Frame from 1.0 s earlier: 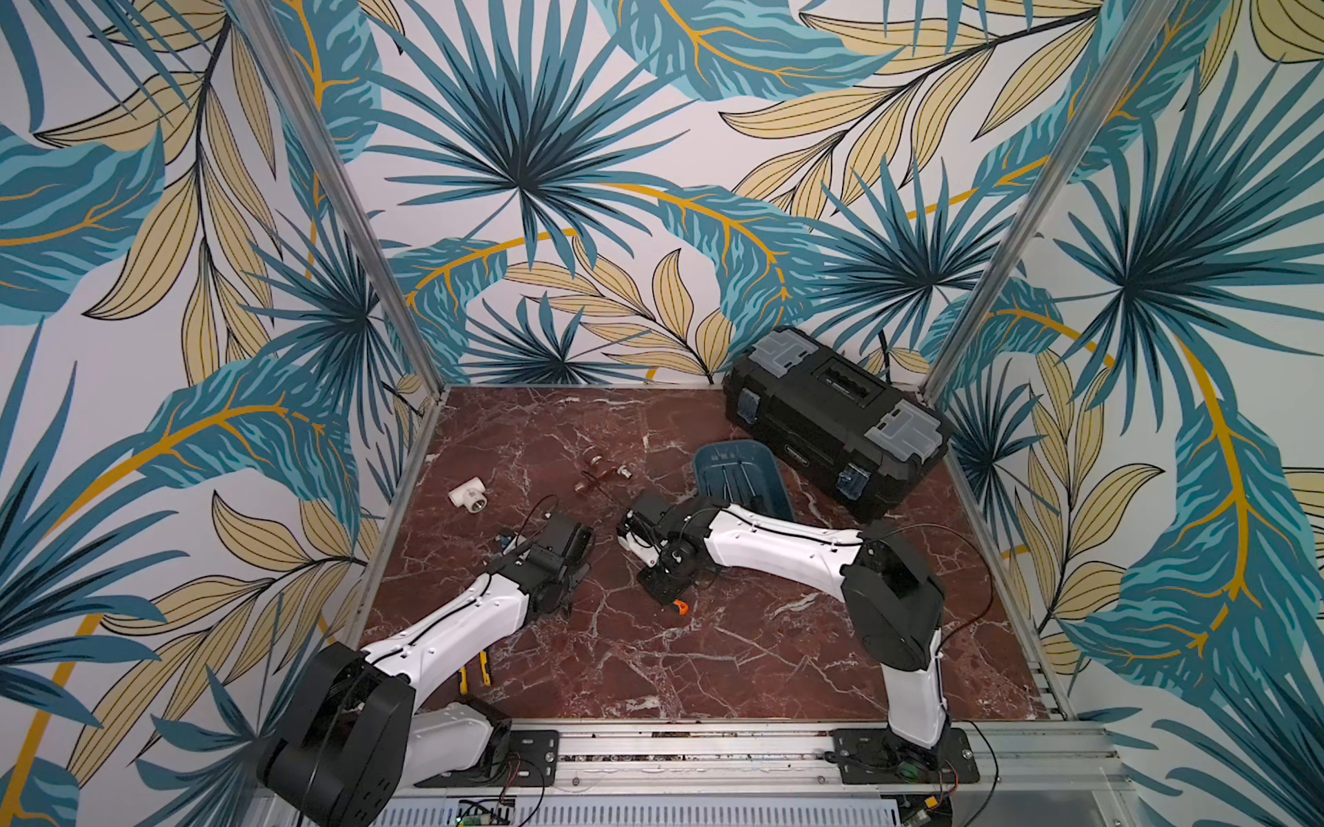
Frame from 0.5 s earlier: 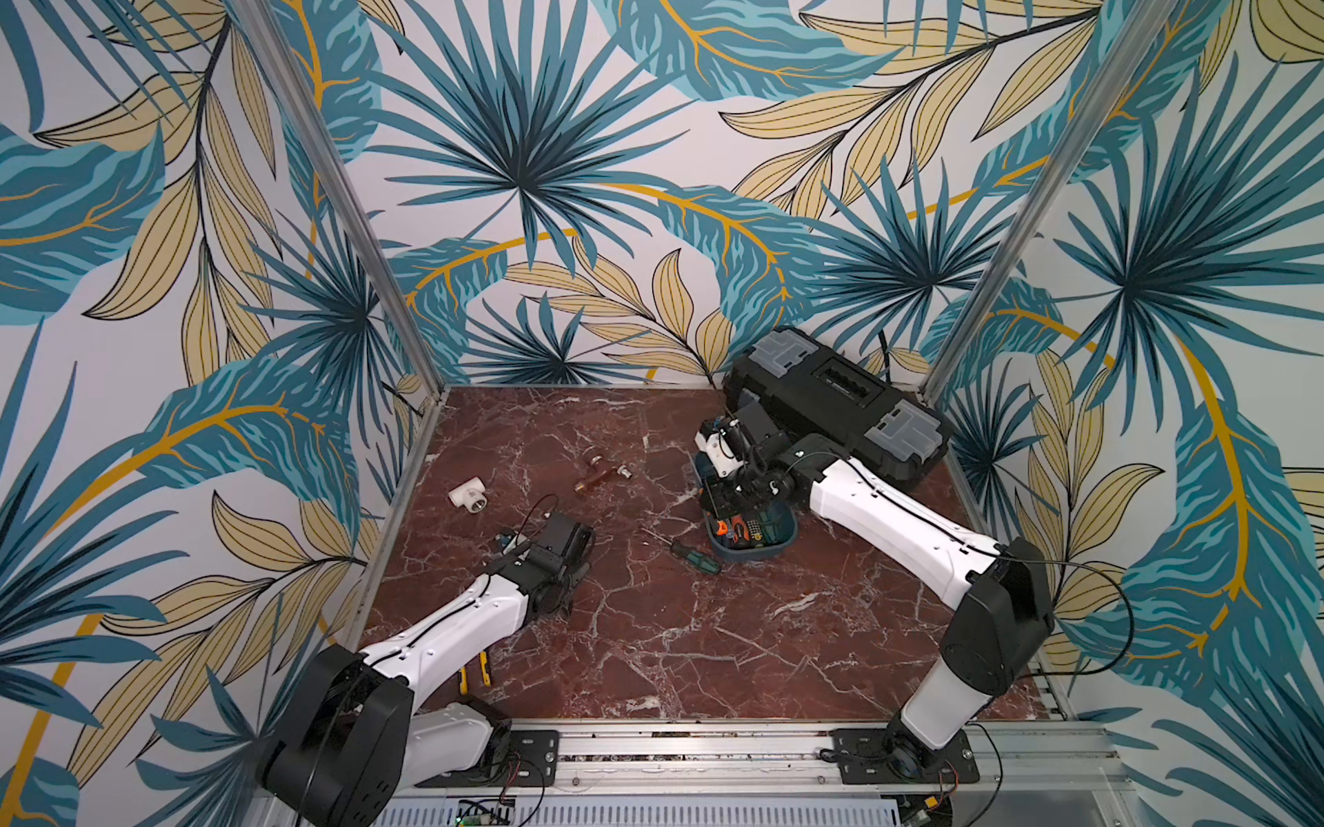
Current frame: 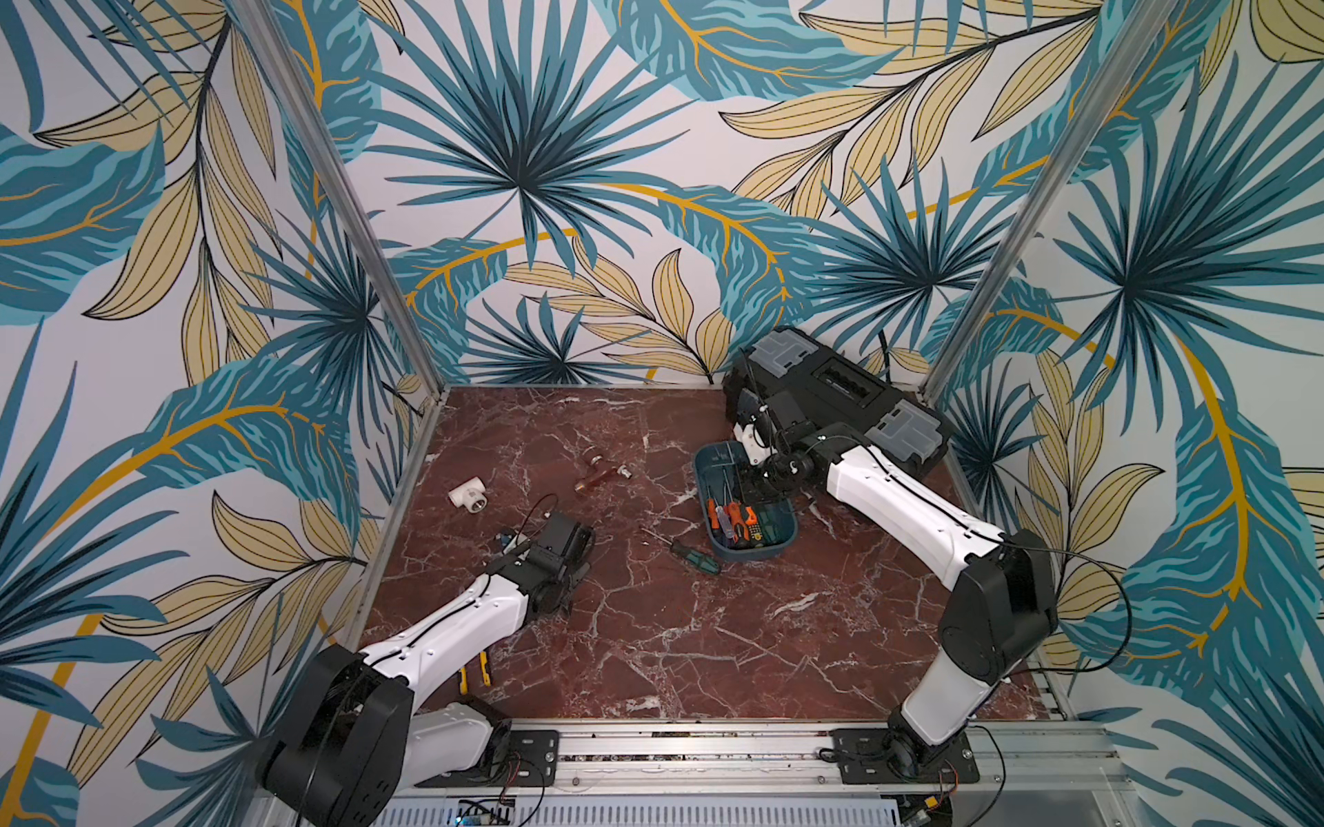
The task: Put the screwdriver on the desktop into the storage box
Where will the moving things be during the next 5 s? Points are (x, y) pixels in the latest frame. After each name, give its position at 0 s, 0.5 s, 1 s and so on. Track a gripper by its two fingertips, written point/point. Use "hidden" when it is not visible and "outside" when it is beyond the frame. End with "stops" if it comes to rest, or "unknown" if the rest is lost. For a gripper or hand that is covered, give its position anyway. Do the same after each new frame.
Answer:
green-handled screwdriver: (685, 552) (685, 552) (685, 552) (685, 552) (685, 552) (685, 552) (685, 552) (685, 552) (685, 552) (677, 554) (730, 506)
left gripper: (571, 602)/(554, 593) (571, 602)/(554, 593) (573, 602)/(556, 593) (592, 593)/(575, 585) (623, 592)/(606, 584) (657, 591)/(640, 582) (675, 582)/(659, 572) (683, 569)/(667, 565) (689, 557)/(674, 564) (683, 550)/(669, 561) (731, 498)/(716, 504)
right gripper: (757, 496)/(741, 490) (761, 496)/(745, 490) (761, 496)/(745, 490) (755, 504)/(738, 500) (753, 513)/(735, 509) (760, 528)/(750, 514) (766, 539)/(762, 521) stops

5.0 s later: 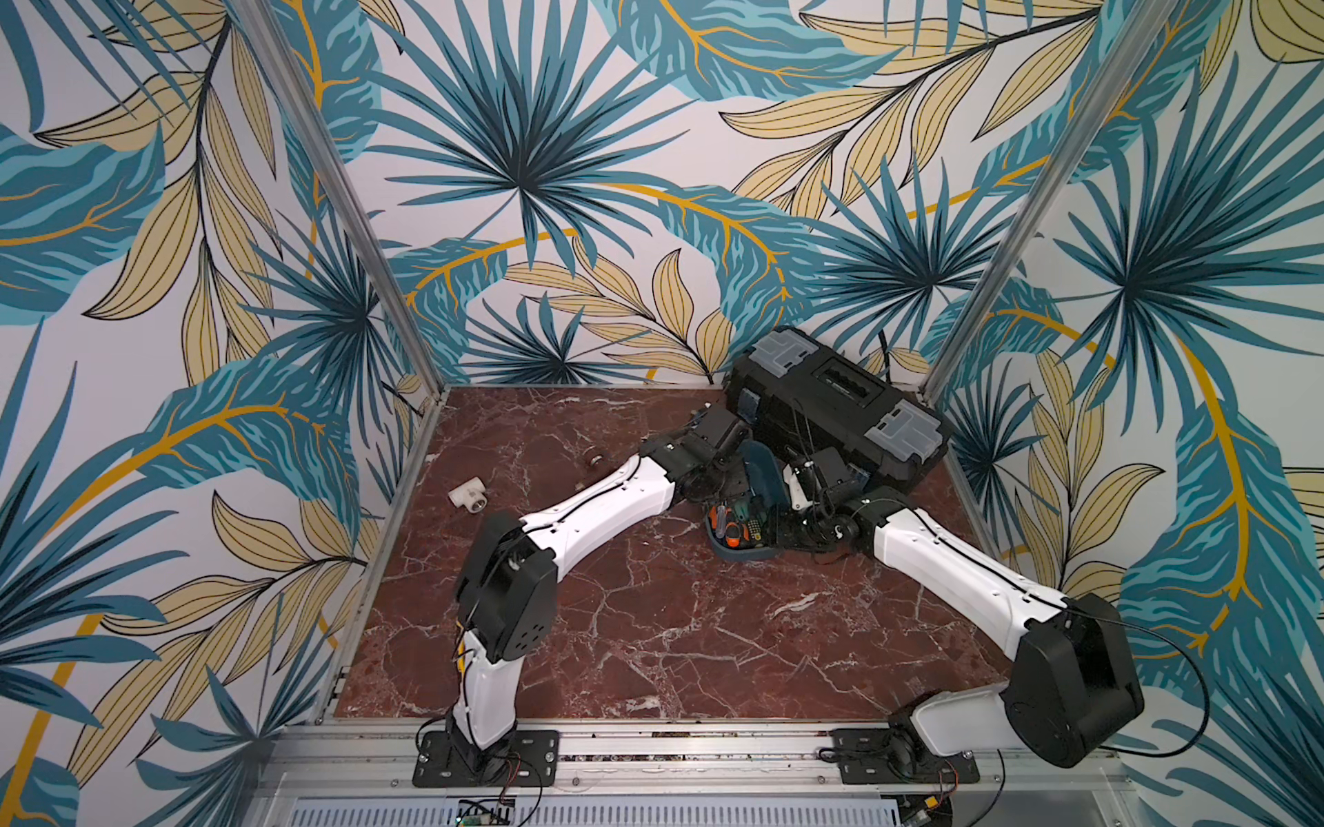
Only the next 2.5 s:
left gripper: (734, 494)/(720, 500) (745, 508)/(728, 512) (753, 510)/(731, 514) (676, 494)/(655, 488) (576, 514)/(509, 516) (561, 513)/(490, 510)
right gripper: (770, 542)/(765, 523) (784, 543)/(780, 524) (802, 541)/(798, 522) (869, 568)/(858, 550) (933, 558)/(861, 545) (920, 536)/(844, 531)

